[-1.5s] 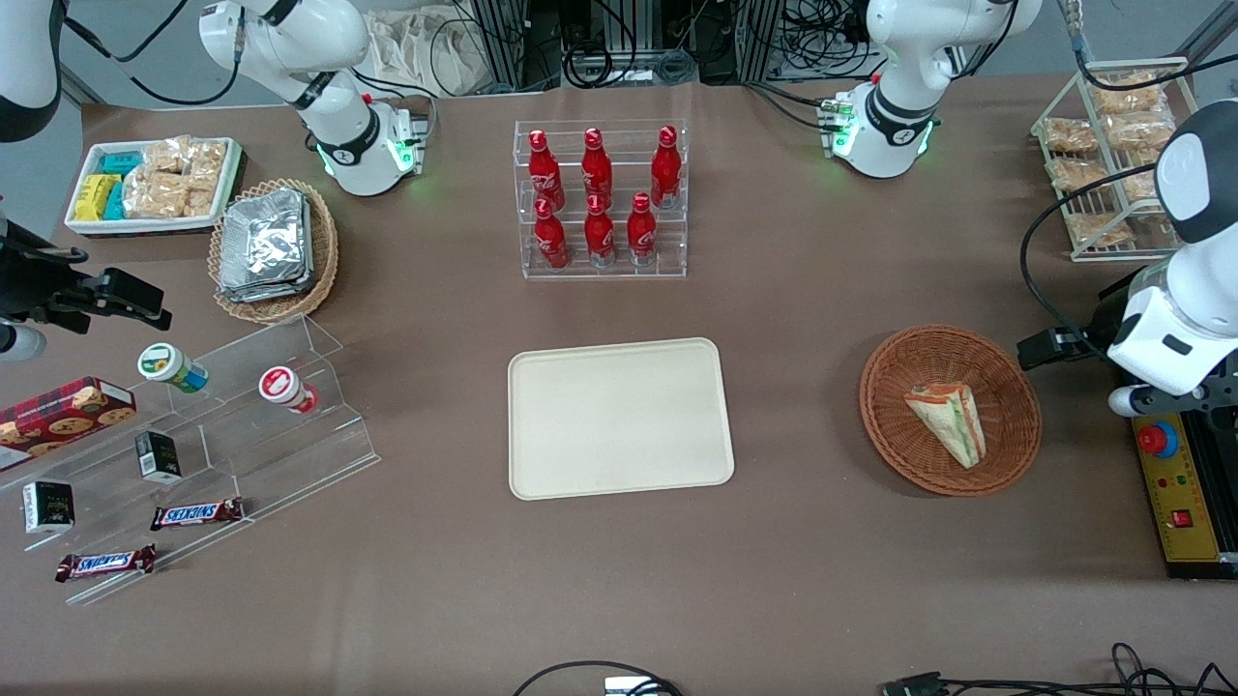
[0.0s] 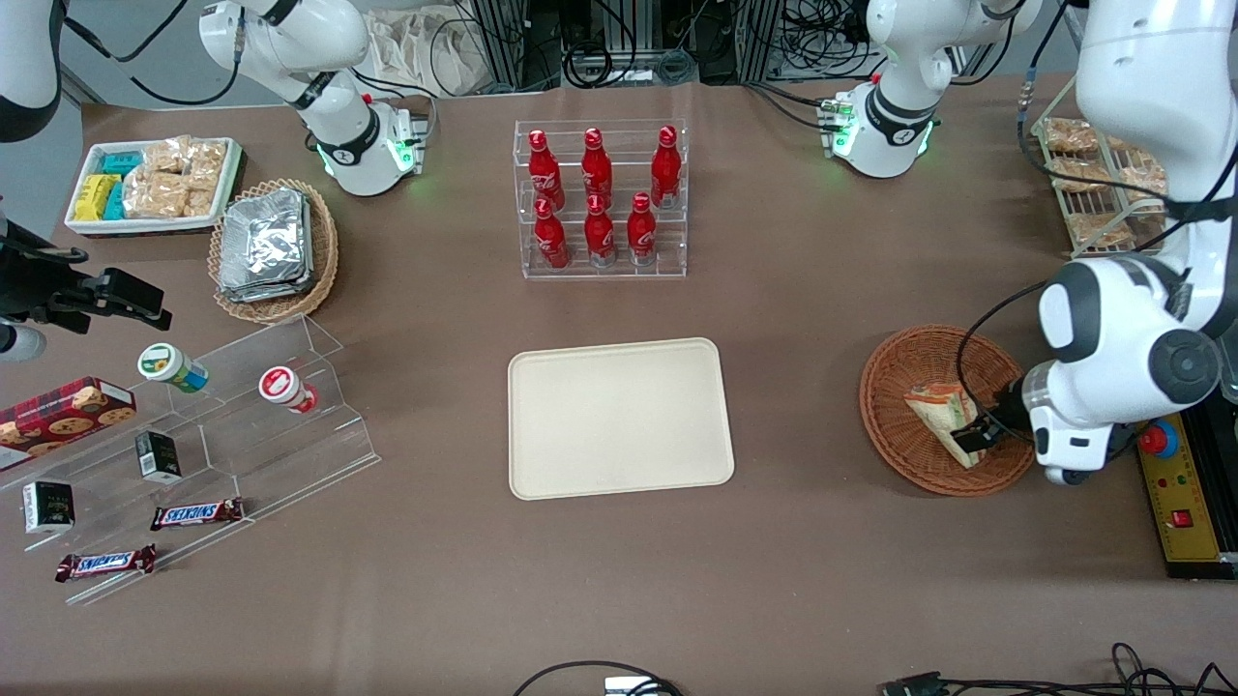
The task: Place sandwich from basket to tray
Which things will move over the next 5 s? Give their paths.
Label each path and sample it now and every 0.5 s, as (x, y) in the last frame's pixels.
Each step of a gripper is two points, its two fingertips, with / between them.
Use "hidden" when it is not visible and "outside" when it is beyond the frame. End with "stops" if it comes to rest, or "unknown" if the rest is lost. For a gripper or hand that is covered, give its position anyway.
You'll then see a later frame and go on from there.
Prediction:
wrapped triangular sandwich: (948, 421) (965, 422) (982, 423) hidden hidden hidden hidden hidden (685, 420) stops
gripper: (961, 435)/(999, 399) (936, 440)/(972, 407) (964, 427)/(980, 415) (1037, 385)/(1050, 380) (836, 395)/(849, 394) (722, 404)/(734, 402) (685, 412)/(696, 411) (678, 415)/(709, 412) (734, 392)/(791, 383) (829, 360)/(891, 348) (972, 373)/(1037, 348)

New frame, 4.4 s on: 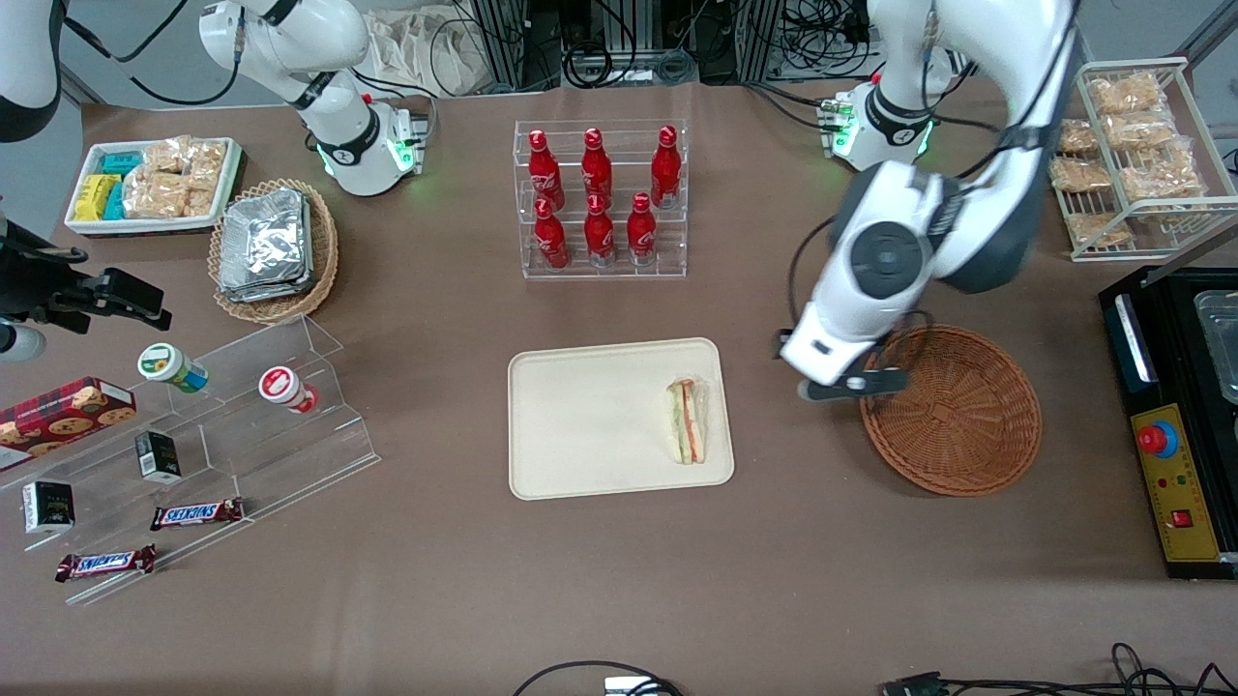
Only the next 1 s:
gripper: (796, 358)/(856, 349) (965, 377)/(1029, 351) (999, 368)/(1067, 347)

